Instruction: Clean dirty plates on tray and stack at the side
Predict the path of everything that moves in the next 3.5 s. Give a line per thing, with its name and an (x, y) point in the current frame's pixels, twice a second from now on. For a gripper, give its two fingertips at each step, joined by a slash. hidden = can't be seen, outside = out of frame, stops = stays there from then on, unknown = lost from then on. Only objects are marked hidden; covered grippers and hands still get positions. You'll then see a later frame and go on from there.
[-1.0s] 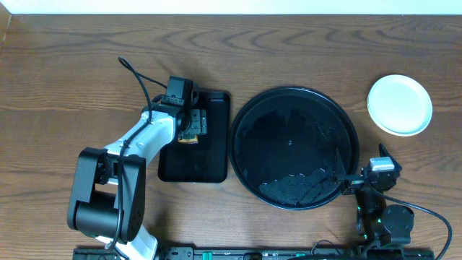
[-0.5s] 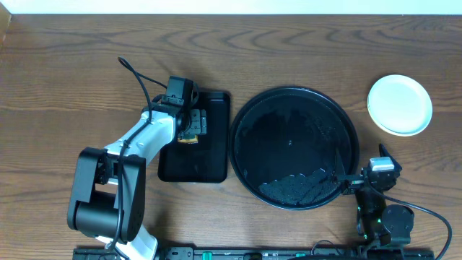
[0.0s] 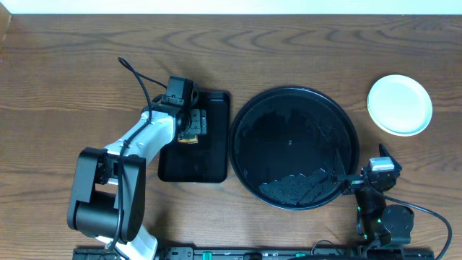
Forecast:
robot's left gripper: (173, 124)/(199, 124) (168, 111)/(196, 109) (127, 90)/(165, 86) (96, 146)/(134, 136) (88, 140)/(125, 136) (115, 138)/(147, 136) (130, 150)/(160, 146) (130, 150)/(160, 146)

